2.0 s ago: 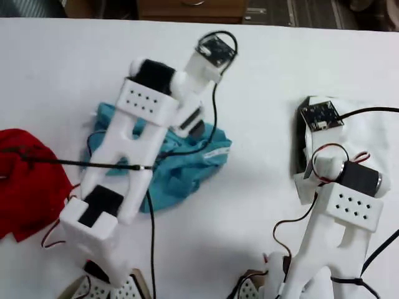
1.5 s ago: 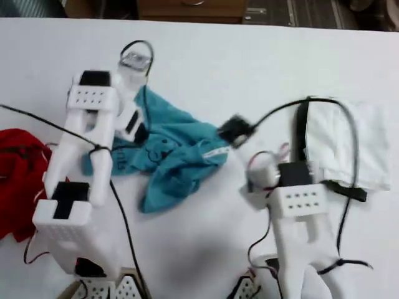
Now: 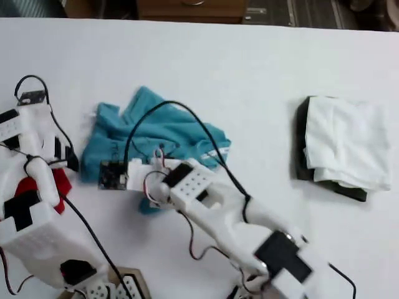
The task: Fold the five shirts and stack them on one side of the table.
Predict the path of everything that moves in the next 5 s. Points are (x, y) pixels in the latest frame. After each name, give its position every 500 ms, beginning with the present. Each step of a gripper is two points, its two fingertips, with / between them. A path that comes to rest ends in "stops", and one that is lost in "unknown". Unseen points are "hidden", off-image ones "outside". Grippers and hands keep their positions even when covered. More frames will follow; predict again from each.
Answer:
teal shirt: (156, 147) (158, 142) (161, 139) (162, 138) (162, 138) (163, 138) stops
left gripper: (78, 168)/(65, 153) (86, 166)/(73, 151) (98, 163)/(87, 149) (108, 161)/(100, 146) (108, 161)/(100, 146) (108, 161)/(100, 146) (108, 161)/(100, 146) (108, 161)/(100, 146) (108, 161)/(100, 146) (108, 161)/(100, 146) (109, 166)/(101, 151)
right gripper: (150, 204)/(155, 193) (192, 153)/(196, 146) (218, 121)/(228, 115) (201, 119)/(217, 111) (173, 121)/(184, 108) (174, 121)/(177, 104) (170, 118)/(173, 102) (168, 116)/(172, 103) (168, 115)/(172, 105) (168, 120)/(171, 113) (168, 121)/(171, 116)

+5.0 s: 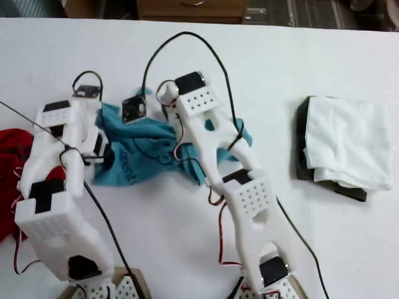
teal shirt: (165, 141) (179, 131) (190, 130) (192, 129) (196, 124) (198, 116) (194, 113) (194, 112) (194, 105) (195, 98) (195, 99)
left gripper: (109, 166)/(101, 151) (127, 154)/(114, 141) (149, 158)/(130, 142) (167, 196)/(147, 174) (154, 174)/(133, 158) (144, 131)/(125, 123) (138, 126)/(119, 115) (166, 159)/(146, 141) (147, 130)/(130, 117) (129, 102)/(115, 93) (140, 116)/(123, 106)
right gripper: (168, 121)/(171, 116) (222, 94)/(227, 89) (267, 83)/(272, 78) (286, 68)/(291, 65) (288, 64)/(293, 60) (287, 64)/(292, 60) (287, 64)/(293, 60) (287, 63)/(293, 60) (287, 63)/(293, 59) (287, 62)/(292, 59) (288, 59)/(294, 56)

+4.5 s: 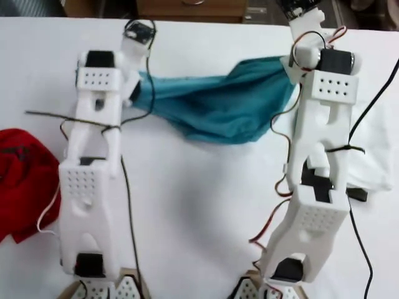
left gripper: (129, 102)/(115, 93) (140, 116)/(123, 106) (150, 131)/(132, 118) (161, 146)/(140, 131) (147, 126)/(128, 114) (133, 105)/(115, 97) (144, 117)/(125, 105) (143, 109)/(126, 99) (141, 106)/(124, 96) (145, 114)/(127, 102) (148, 123)/(129, 108)
right gripper: (287, 62)/(292, 59) (288, 59)/(294, 56) (289, 56)/(295, 53) stops

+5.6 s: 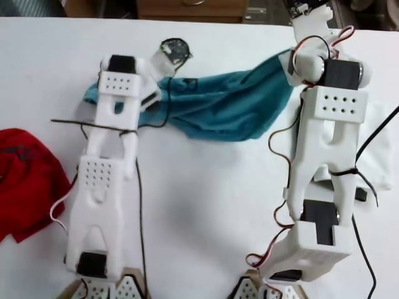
teal shirt: (195, 102) (195, 102) (193, 102) (192, 103) (197, 106) (213, 113) (229, 121) (236, 116) (240, 112) (232, 112) (224, 111)
left gripper: (142, 112)/(126, 100) (132, 103)/(124, 97) (128, 97)/(122, 92) (125, 91)/(120, 87) (118, 94)/(113, 90) (103, 111)/(98, 107) (89, 129)/(84, 124) (78, 125)/(73, 120) (69, 117)/(64, 112) (30, 103)/(24, 98) (14, 94)/(8, 87)
right gripper: (289, 54)/(295, 51) (289, 54)/(295, 51) (279, 58)/(285, 54) (269, 61)/(275, 57) (273, 60)/(280, 57) (298, 53)/(308, 50) (323, 45)/(336, 44) (346, 22)/(362, 21) (368, 0)/(385, 0) (381, 0)/(397, 0) (386, 6)/(398, 5)

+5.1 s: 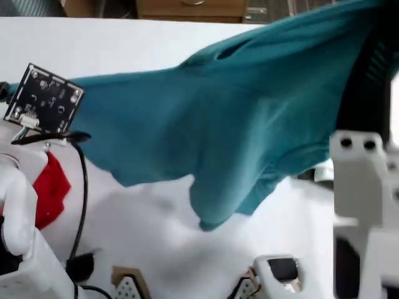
teal shirt: (223, 111) (222, 122) (221, 129) (219, 120) (214, 113) (207, 106) (216, 120) (204, 148) (185, 114) (184, 114) (184, 117)
left gripper: (12, 92)/(6, 85) (6, 84)/(3, 79) (0, 75)/(0, 73) (0, 65)/(0, 64) (0, 61)/(0, 60) (0, 56)/(0, 55) (0, 65)/(0, 63) (0, 73)/(0, 72) (24, 43)/(18, 38) (58, 56)/(51, 51) (76, 72)/(70, 68)
right gripper: (387, 7)/(398, 6) (393, 26)/(398, 26) (398, 37)/(398, 38) (398, 21)/(398, 22) (395, 5)/(398, 6) (383, 4)/(396, 5) (396, 30)/(398, 32) (381, 72)/(398, 75) (297, 1)/(310, 0) (280, 9)/(290, 6) (281, 16)/(291, 12)

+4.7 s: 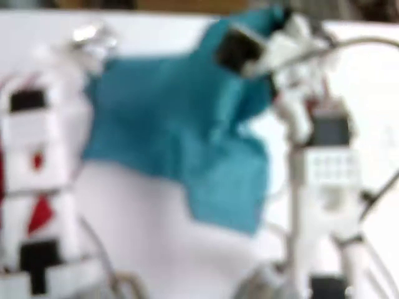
teal shirt: (183, 117) (184, 117) (184, 119) (184, 122) (184, 120) (184, 121) (184, 119) (184, 115) (183, 108) (194, 103) (206, 105)
left gripper: (72, 67)/(65, 62) (79, 76)/(73, 72) (83, 79)/(76, 74) (77, 72)/(71, 67) (68, 64)/(62, 59) (68, 63)/(62, 58) (69, 64)/(63, 59) (69, 63)/(62, 58) (61, 49)/(55, 44) (35, 46)/(29, 40) (6, 55)/(1, 49)
right gripper: (279, 15)/(289, 11) (283, 17)/(293, 13) (283, 23)/(293, 18) (276, 37)/(284, 32) (271, 45)/(277, 39) (267, 50)/(275, 43) (276, 41)/(284, 34) (275, 29)/(283, 22) (274, 12)/(282, 7) (303, 12)/(315, 5) (338, 29)/(356, 14)

